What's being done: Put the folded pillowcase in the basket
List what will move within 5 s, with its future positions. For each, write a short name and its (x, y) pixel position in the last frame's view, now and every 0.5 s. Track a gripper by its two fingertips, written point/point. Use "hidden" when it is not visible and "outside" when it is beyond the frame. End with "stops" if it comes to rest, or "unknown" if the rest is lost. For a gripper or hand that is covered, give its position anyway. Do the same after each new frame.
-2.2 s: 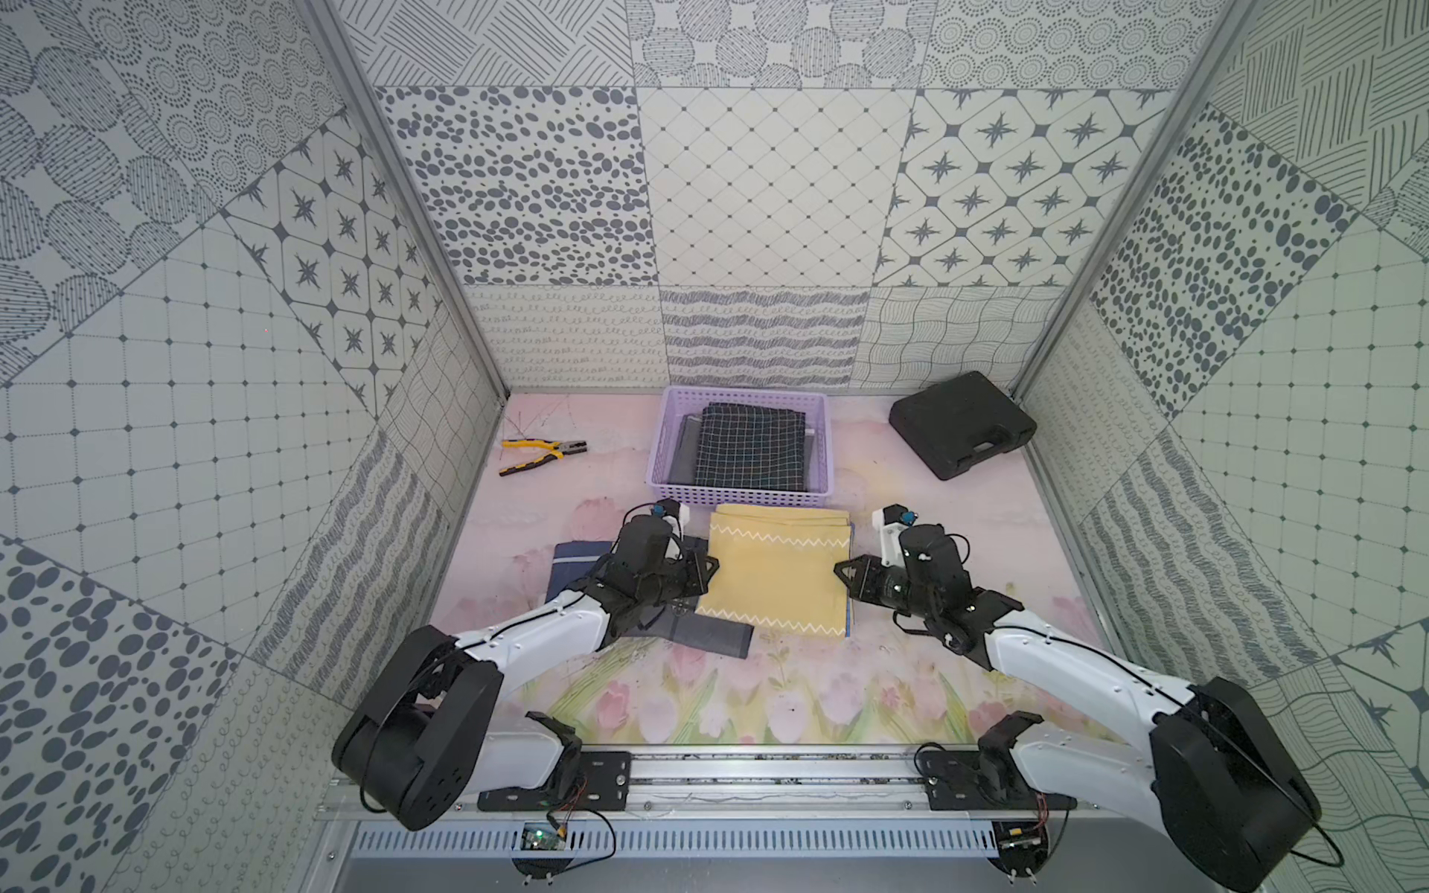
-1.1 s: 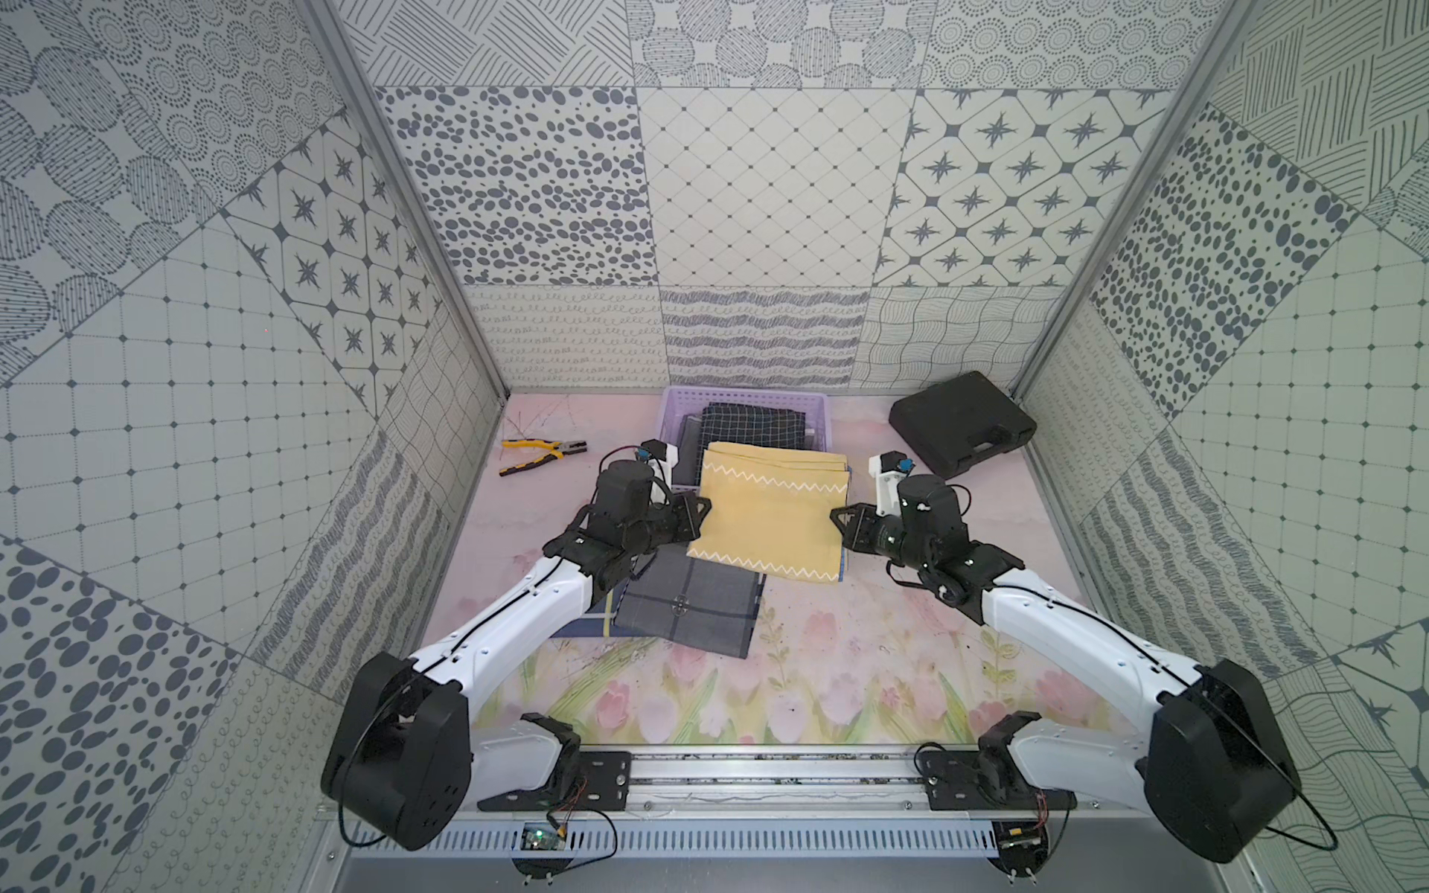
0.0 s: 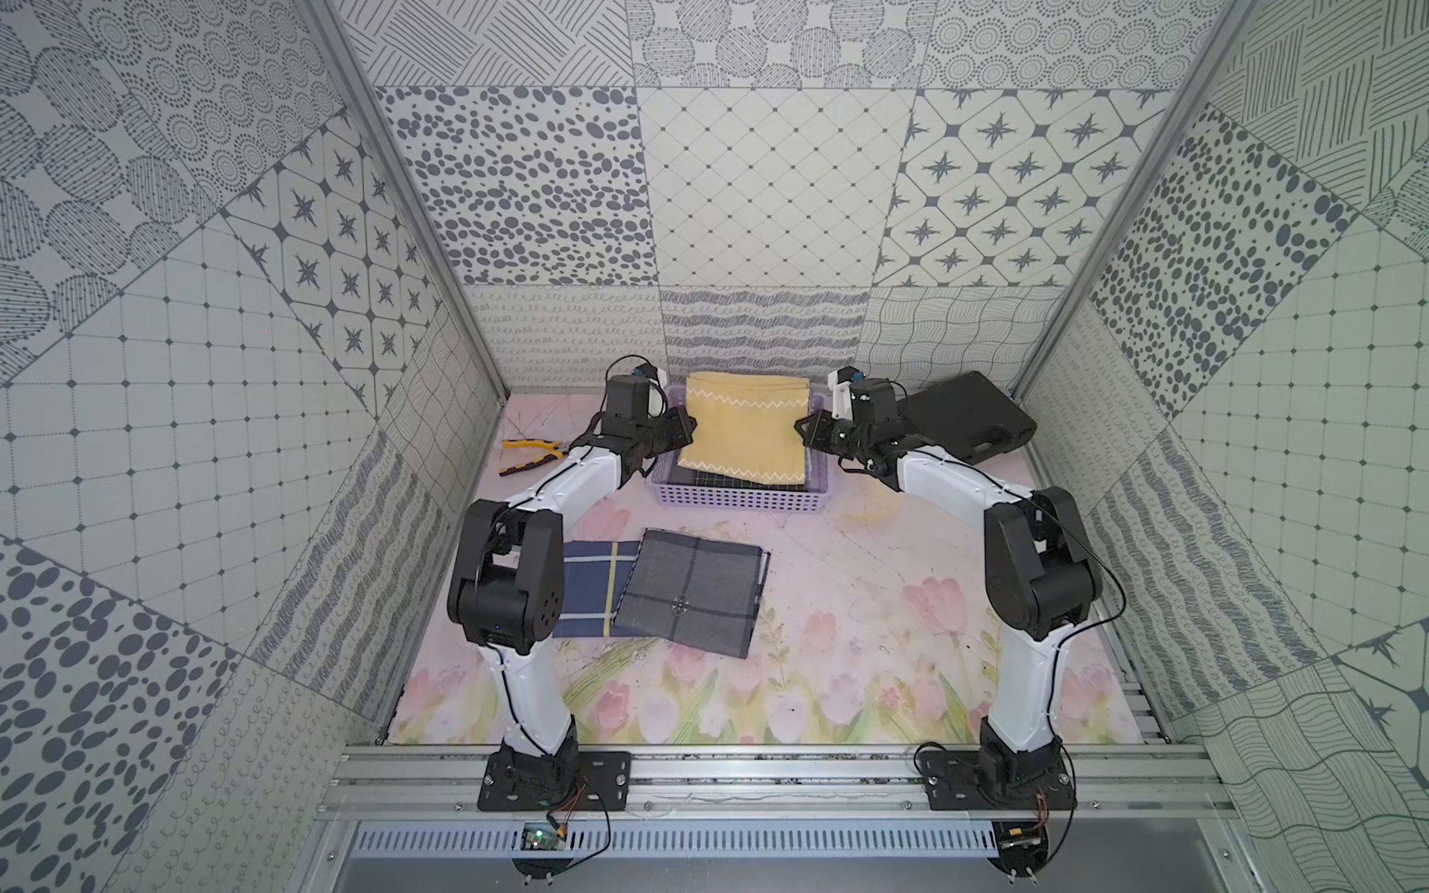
robot's left gripper: (695, 423)/(697, 423) (694, 421)/(696, 420) (668, 432)/(707, 417) (670, 519)/(711, 506) (685, 587)/(729, 580) (715, 621)/(763, 622) (769, 625)/(817, 632) (772, 618)/(821, 625) (713, 595)/(763, 596) (664, 600)/(715, 594) (655, 604)/(706, 598)
robot's right gripper: (797, 424)/(799, 425) (791, 422)/(795, 423) (799, 428)/(820, 436) (795, 508)/(820, 513) (770, 565)/(798, 567) (788, 574)/(817, 576) (805, 572)/(835, 576) (792, 588)/(820, 589) (757, 591)/(783, 594) (742, 591)/(764, 594) (745, 591)/(751, 592)

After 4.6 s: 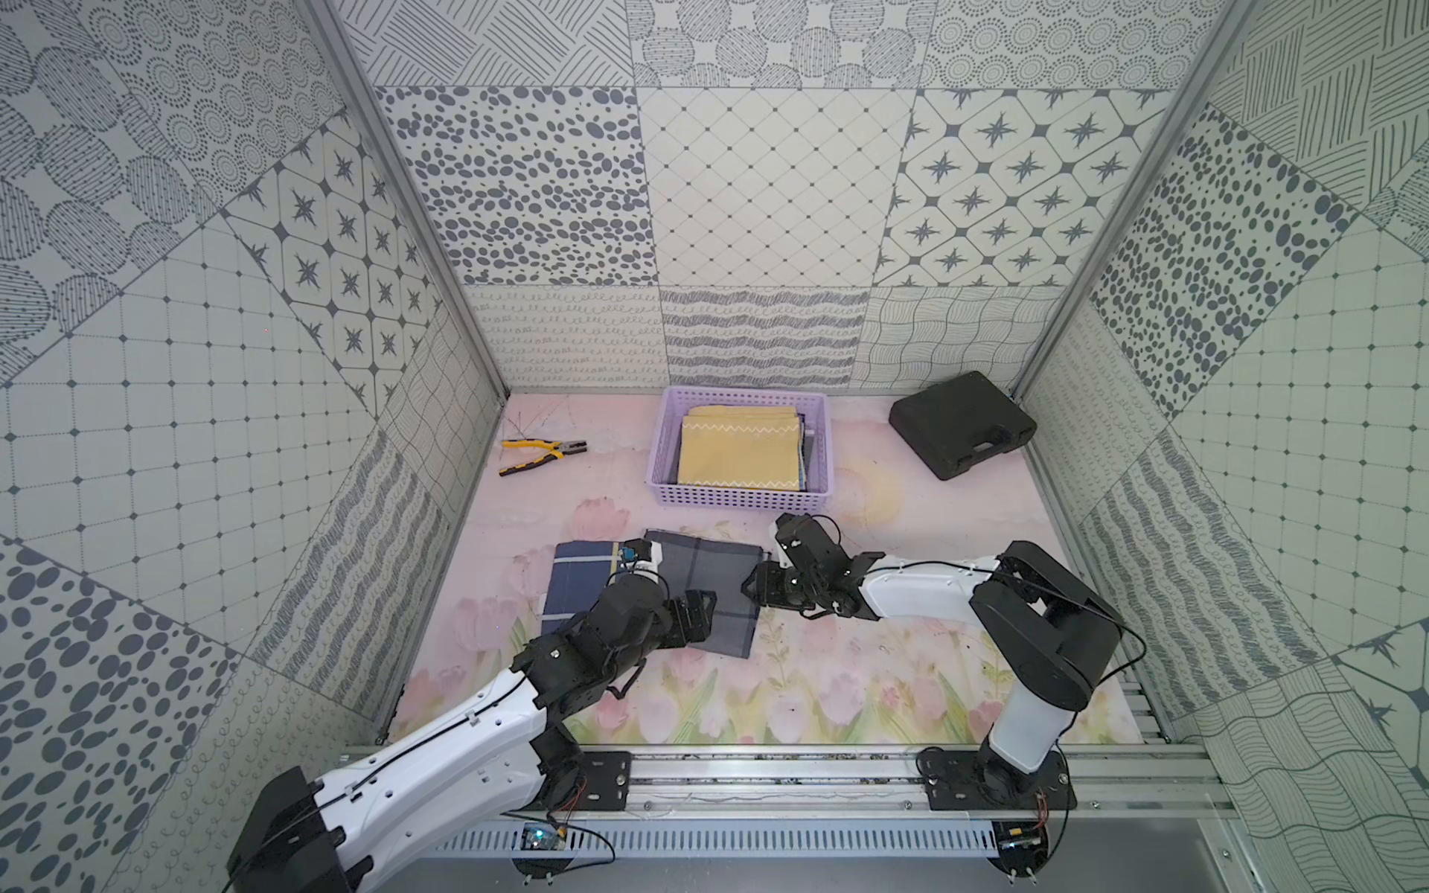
grey folded pillowcase: (694, 592) (694, 592) (715, 594) (762, 594) (773, 596) (773, 596) (773, 595) (774, 589) (774, 583) (775, 567) (773, 536)
navy striped folded pillowcase: (614, 589) (614, 589) (634, 590) (679, 592) stops
robot's left gripper: (662, 601)/(713, 595) (655, 605)/(706, 598) (654, 604)/(706, 599) (667, 602)/(714, 599) (680, 592)/(715, 584) (702, 578)/(726, 571) (715, 580)/(727, 576) (721, 581)/(722, 581) (722, 572)/(723, 572) (717, 547)/(718, 547) (709, 523)/(711, 523)
robot's right gripper: (741, 590)/(762, 593) (745, 591)/(749, 592) (767, 586)/(768, 587) (820, 588)/(821, 588) (827, 592)/(828, 592) (828, 592)/(829, 592) (828, 592)/(830, 592) (829, 591)/(830, 591) (831, 585)/(832, 585) (838, 559)/(839, 559) (836, 524)/(837, 524)

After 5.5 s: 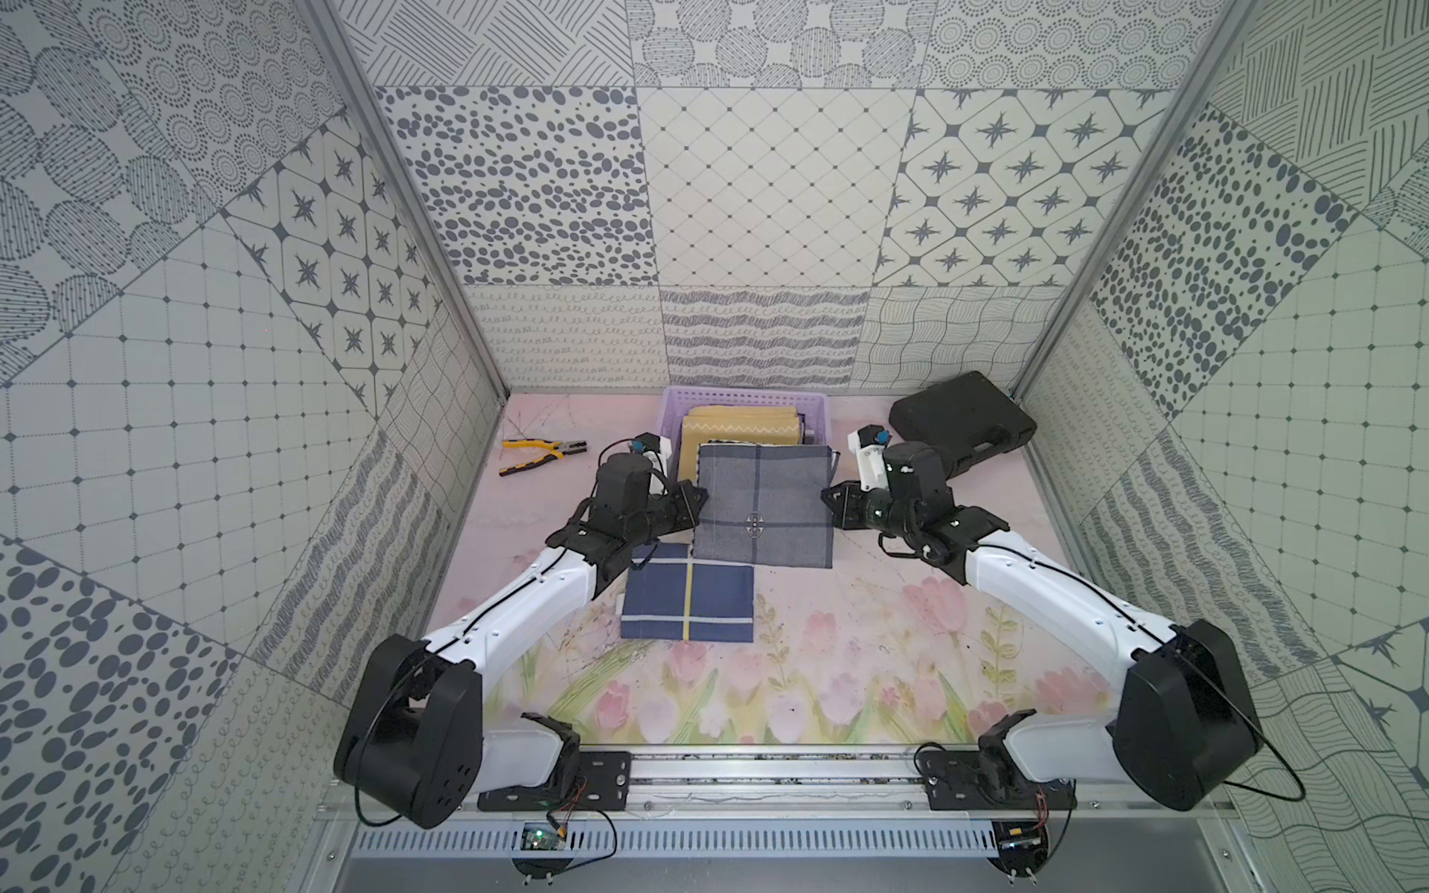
grey folded pillowcase: (764, 505) (750, 458) (742, 435) stops
navy striped folded pillowcase: (688, 592) (688, 592) (688, 592) (688, 592) (688, 592) (688, 592) (688, 592) (688, 592) (688, 592) (688, 592) (717, 587)
robot's left gripper: (704, 494)/(705, 493) (695, 448)/(696, 448) (692, 424)/(693, 424) (686, 422)/(698, 417) (663, 440)/(699, 422) (652, 505)/(690, 486) (641, 546)/(681, 529) (631, 577)/(672, 560) stops
robot's right gripper: (824, 494)/(825, 494) (807, 447)/(808, 447) (793, 423)/(794, 423) (785, 418)/(797, 420) (796, 429)/(821, 433) (793, 492)/(819, 497) (750, 560)/(776, 560) (743, 587)/(767, 588) (737, 589)/(755, 590) (741, 587)/(744, 587) (770, 582)/(771, 582)

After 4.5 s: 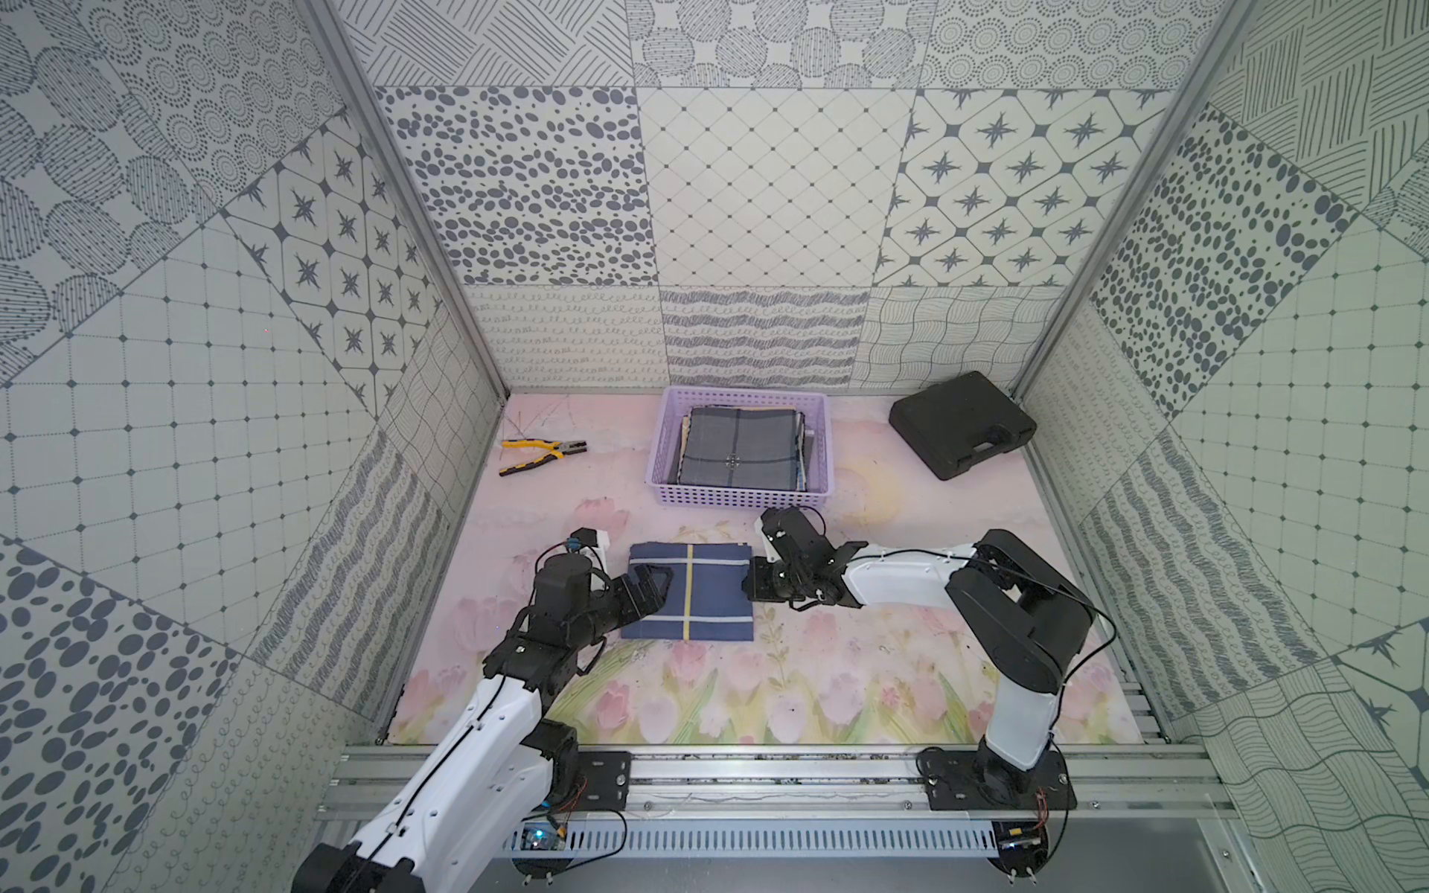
navy striped folded pillowcase: (688, 592) (719, 587) (758, 587) (766, 589) (766, 589) (766, 589) (770, 580) (773, 558) (768, 527) (754, 489) (746, 449)
robot's left gripper: (629, 590)/(670, 572) (633, 588)/(674, 571) (656, 601)/(696, 588) (682, 598)/(715, 591) (701, 586)/(722, 582) (716, 582)/(717, 581) (716, 571)/(717, 571) (713, 547)/(715, 547) (707, 521)/(709, 521) (697, 483)/(699, 483) (698, 444)/(699, 444)
robot's right gripper: (742, 587)/(743, 587) (774, 581)/(775, 581) (817, 582)/(818, 582) (821, 586)/(822, 586) (821, 586)/(822, 586) (821, 586)/(822, 586) (826, 575)/(827, 575) (833, 554)/(835, 554) (829, 521)/(830, 521) (812, 482)/(813, 482) (800, 443)/(801, 443)

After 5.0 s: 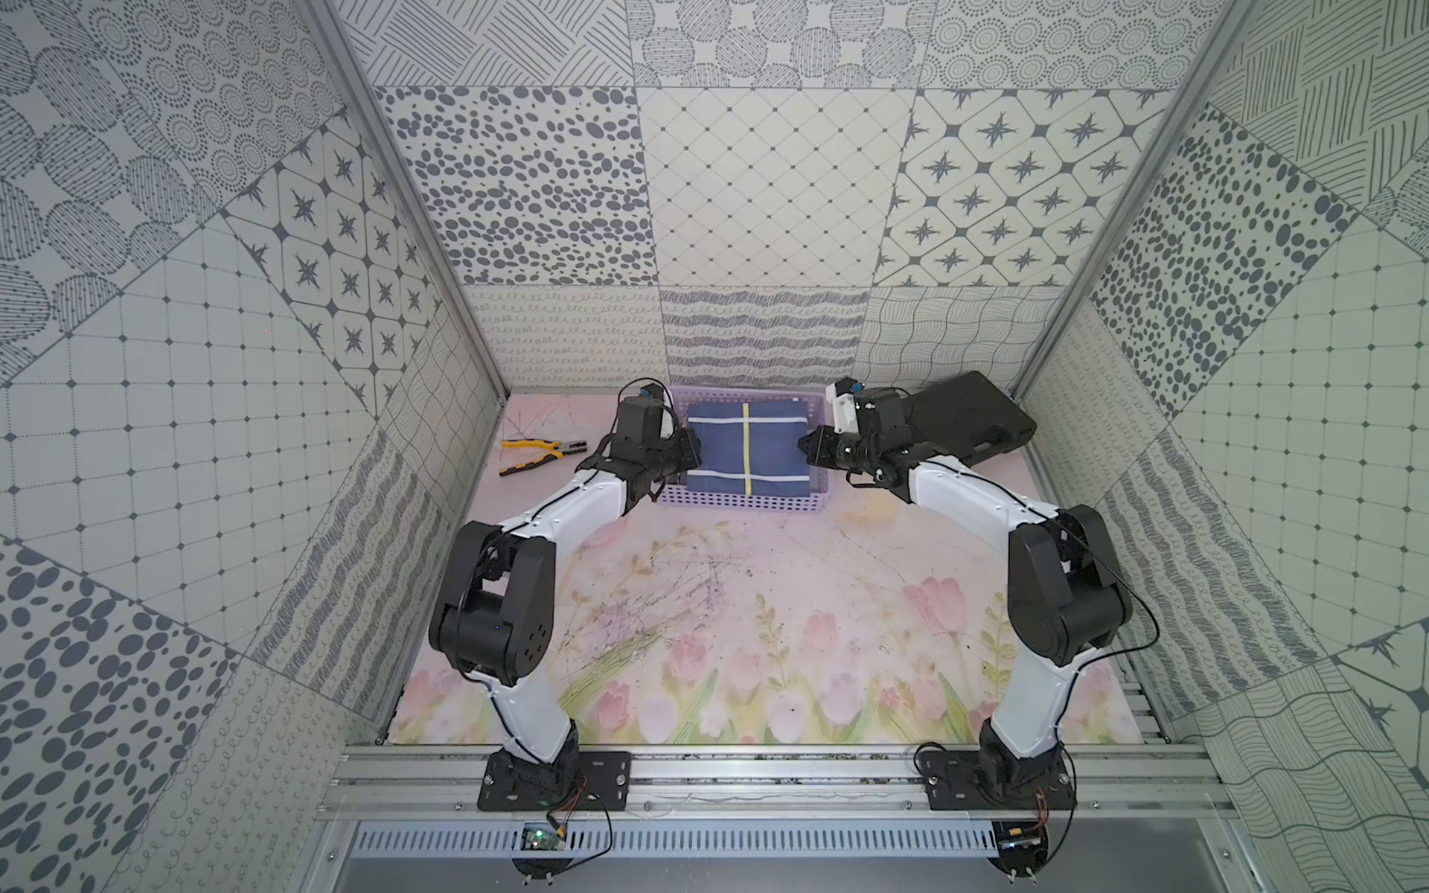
robot's left gripper: (698, 444)/(699, 444) (696, 426)/(697, 426) (674, 430)/(714, 417) (643, 457)/(687, 442) (603, 498)/(655, 491) (590, 520)/(644, 522) stops
robot's right gripper: (800, 443)/(801, 443) (789, 430)/(790, 430) (778, 429)/(813, 438) (835, 448)/(879, 449) (905, 493)/(963, 492) (925, 519)/(985, 520) (941, 515)/(1000, 522) (943, 514)/(998, 523) (915, 508)/(966, 512) stops

